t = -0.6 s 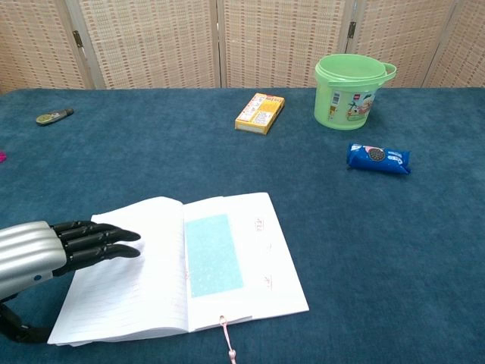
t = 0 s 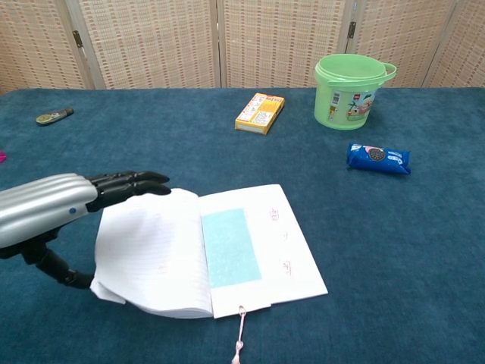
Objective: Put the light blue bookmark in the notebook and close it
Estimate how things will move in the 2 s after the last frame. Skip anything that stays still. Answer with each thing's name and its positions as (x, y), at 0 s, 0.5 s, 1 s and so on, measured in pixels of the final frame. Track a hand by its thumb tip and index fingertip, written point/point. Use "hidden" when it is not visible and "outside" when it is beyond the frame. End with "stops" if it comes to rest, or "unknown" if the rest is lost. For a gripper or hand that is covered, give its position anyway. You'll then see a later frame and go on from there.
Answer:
yellow and white notebook: (205, 253) (239, 234) (262, 230) (265, 235) (265, 235)
light blue bookmark with pink tassel: (231, 252) (239, 244) stops
silver and black robot hand: (103, 282)/(171, 191) (180, 235)/(238, 143) (231, 209)/(285, 118) (175, 187)/(215, 102) (86, 162)/(111, 81)

